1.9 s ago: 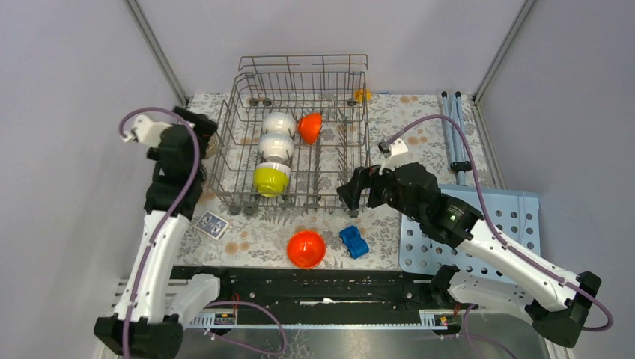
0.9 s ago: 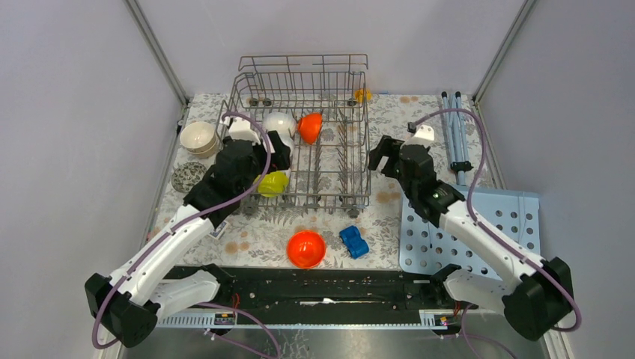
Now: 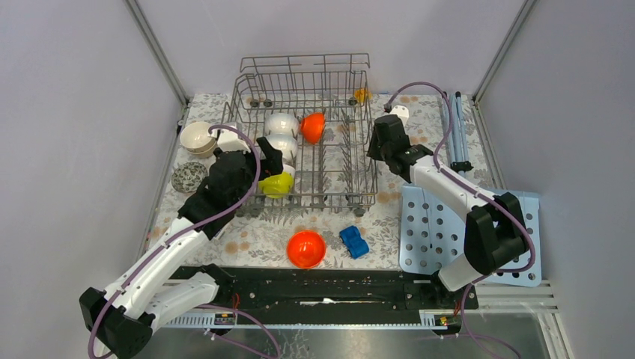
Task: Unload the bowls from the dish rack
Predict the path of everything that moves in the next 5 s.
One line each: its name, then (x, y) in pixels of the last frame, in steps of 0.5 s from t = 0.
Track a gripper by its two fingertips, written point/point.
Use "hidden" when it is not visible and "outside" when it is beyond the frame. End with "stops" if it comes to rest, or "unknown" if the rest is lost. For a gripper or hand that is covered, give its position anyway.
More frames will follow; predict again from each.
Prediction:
wire dish rack: (303, 137) (307, 137) (310, 137) (314, 137) stops
lime green bowl: (277, 181) (283, 183) (289, 184) (294, 185) stops
white bowl: (280, 149) (284, 151) (288, 152) (292, 154) stops
robot's left gripper: (252, 158)/(280, 151) (253, 159)/(281, 152) (248, 161)/(276, 153) (240, 163)/(268, 153) (237, 163)/(265, 152) (234, 163)/(261, 152) (233, 167)/(259, 157) (234, 168)/(260, 158) (234, 168)/(260, 158) (230, 173)/(252, 165) (237, 174)/(254, 168)
robot's right gripper: (372, 147)/(379, 148) (385, 142)/(401, 147) (352, 132)/(373, 133) (313, 134)/(336, 135) (310, 128)/(332, 133) (312, 122)/(334, 128) (311, 122)/(333, 128) (312, 124)/(336, 129) (315, 121)/(340, 125) stops

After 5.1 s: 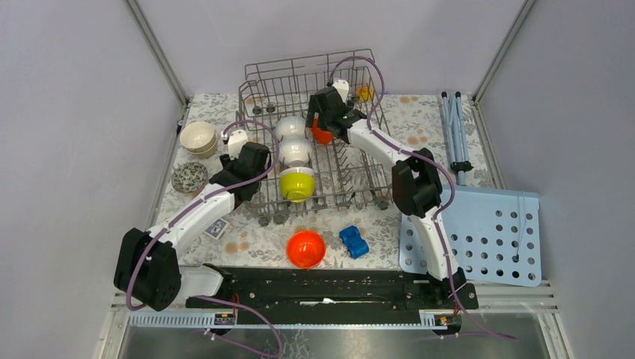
robot's left gripper: (238, 174)/(254, 168) (238, 175)/(257, 168) (237, 169)/(261, 161) (293, 130)/(323, 129) (311, 118)/(339, 121) (305, 118)/(329, 120) (309, 117)/(331, 120) (305, 118)/(327, 120) (306, 120)/(330, 122) stops
robot's right gripper: (314, 121)/(339, 124) (313, 122)/(338, 124) (351, 112)/(378, 119) (385, 146)/(410, 156) (387, 161)/(400, 166) (381, 162)/(390, 166) (377, 167)/(385, 171) stops

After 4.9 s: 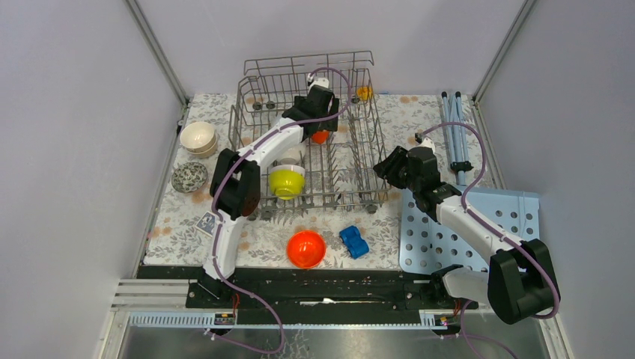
orange bowl: (319, 128) (319, 128) (319, 128) (319, 128) hidden hidden hidden (312, 128) (316, 163) (311, 177) (308, 185)
robot's left gripper: (306, 122)/(331, 123) (307, 123)/(331, 124) (309, 124)/(330, 126) (310, 125)/(328, 127) (310, 125)/(328, 127) (313, 114)/(332, 116) (305, 105)/(326, 105) (299, 131)/(318, 129) (308, 169)/(314, 165) (301, 181)/(302, 178) (300, 189)/(302, 186)
robot's right gripper: (374, 167)/(384, 172) (374, 167)/(384, 172) (374, 167)/(384, 172) (374, 167)/(384, 172) (374, 167)/(384, 172) (375, 168)/(387, 174) (377, 159)/(399, 168) (370, 164)/(389, 168) (349, 176)/(360, 175) (331, 184)/(345, 179) (320, 182)/(332, 178)

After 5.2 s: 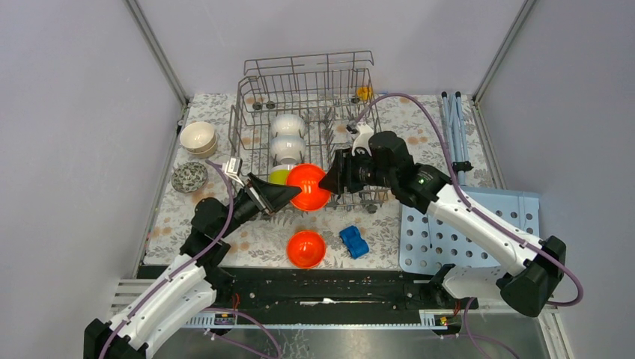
orange bowl: (308, 187) (308, 189) (307, 189) (308, 190) (314, 195) (325, 194) (327, 193) (325, 195) (319, 208) (309, 228) (307, 243)
robot's left gripper: (299, 190)/(301, 187) (299, 193)/(300, 189) (297, 193)/(299, 189) (297, 194)/(299, 190) (289, 194)/(299, 188) (266, 183)/(287, 179) (295, 198)/(318, 201) (300, 196)/(307, 196) (300, 198)/(300, 198) (288, 216)/(288, 216) (289, 238)/(289, 238)
robot's right gripper: (319, 184)/(330, 181) (317, 188)/(325, 186) (321, 180)/(330, 179) (319, 183)/(320, 183) (329, 191)/(329, 191) (346, 188)/(346, 188) (344, 187)/(344, 187) (343, 188)/(343, 188) (328, 192)/(350, 185) (350, 218)/(372, 204) (355, 238)/(373, 225)

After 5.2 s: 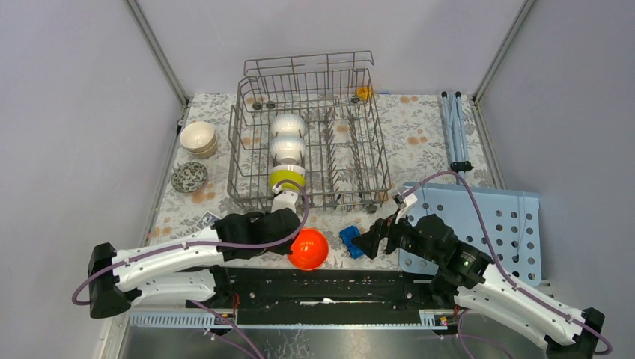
robot's left gripper: (291, 241)/(291, 241) (287, 243)/(287, 243) (287, 241)/(287, 241) (289, 242)/(289, 242) (289, 242)/(291, 242) (284, 241)/(297, 243) (287, 241)/(290, 241) (289, 241)/(289, 241) (283, 241)/(296, 242) (269, 200)/(297, 200) (229, 181)/(257, 168)
robot's right gripper: (351, 239)/(369, 228) (348, 239)/(364, 229) (347, 239)/(363, 229) (347, 239)/(363, 230) (348, 239)/(364, 230) (348, 239)/(364, 230) (348, 240)/(364, 231) (348, 241)/(364, 232) (349, 241)/(364, 232) (351, 198)/(376, 190) (385, 142)/(411, 149)

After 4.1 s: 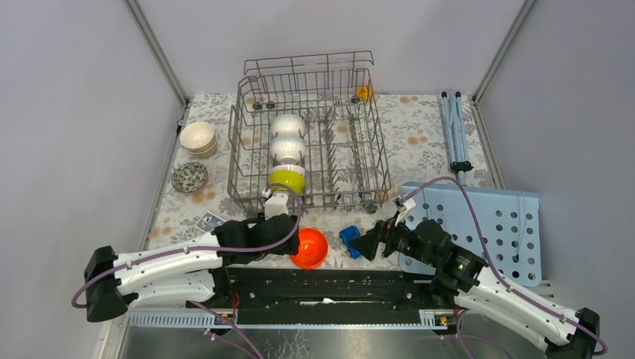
wire dish rack: (309, 135) (309, 135) (309, 135) (309, 135) (309, 135) (309, 135) (315, 134) (320, 134) (325, 134) stops
lime green bowl: (287, 181) (287, 181) (287, 181) (287, 181) (287, 181) (287, 181) (288, 177) (289, 173) (290, 170) stops
white bowl: (287, 150) (287, 150) (287, 150) (287, 150) (287, 150) (287, 149) (292, 146) (296, 143) (300, 140) stops
white bowl: (288, 128) (288, 128) (288, 128) (288, 128) (288, 128) (289, 127) (295, 125) (301, 122) (307, 120) stops
robot's left gripper: (279, 239)/(298, 241) (259, 185)/(290, 182) (229, 183)/(256, 170) (235, 189)/(257, 177) (229, 190)/(255, 176) (232, 213)/(253, 194) (239, 199)/(249, 189) (237, 186)/(244, 179) (238, 173)/(245, 168) (236, 171)/(243, 166) (233, 169)/(240, 165)
robot's right gripper: (349, 242)/(365, 232) (350, 176)/(379, 171) (383, 139)/(407, 147) (373, 144)/(388, 149) (378, 147)/(383, 148) (379, 147)/(382, 149) (382, 153)/(385, 154) (383, 155)/(387, 156) (386, 158)/(389, 160) (383, 162)/(387, 163) (378, 164)/(381, 166)

